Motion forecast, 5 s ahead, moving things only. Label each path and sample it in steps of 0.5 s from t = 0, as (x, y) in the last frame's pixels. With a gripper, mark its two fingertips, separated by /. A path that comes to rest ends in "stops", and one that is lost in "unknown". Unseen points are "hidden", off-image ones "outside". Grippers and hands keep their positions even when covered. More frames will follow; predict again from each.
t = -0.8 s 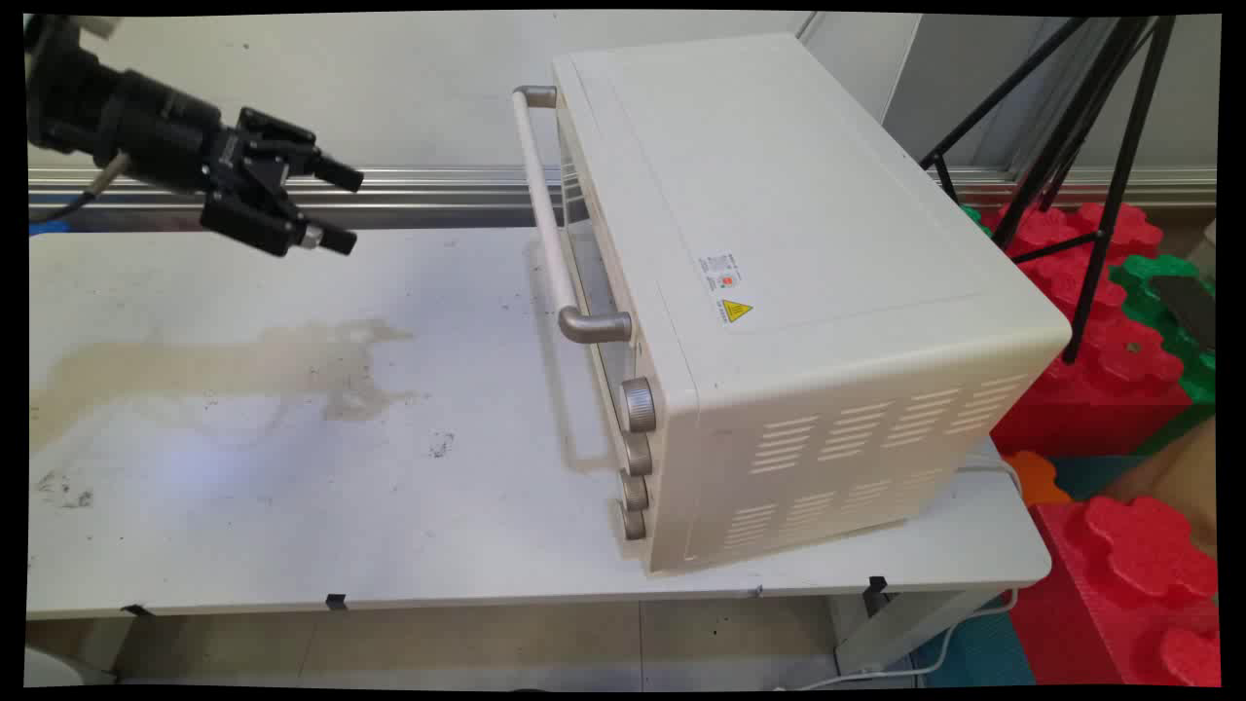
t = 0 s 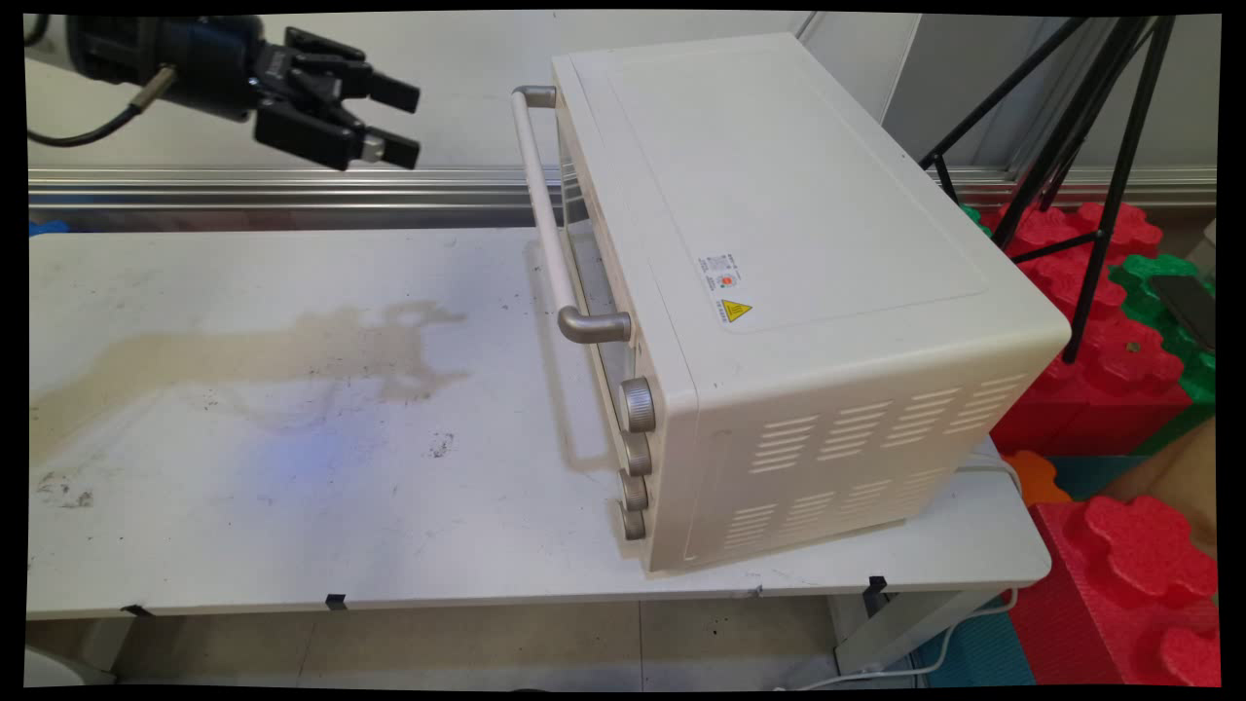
glass oven door with handle: (588, 278) (588, 278) (588, 278) (588, 278) (588, 278) (586, 280) (572, 283) (548, 292) (519, 303) (499, 320) (489, 336)
black robot gripper: (417, 156)/(417, 99) (479, 159)/(475, 104) (533, 177)/(526, 122) (559, 179)/(555, 146) (565, 185)/(567, 175) (568, 198)/(572, 188) (552, 208)/(554, 199) (511, 232)/(513, 223) (463, 261)/(465, 251) (426, 294)/(428, 284) (403, 325)/(405, 315)

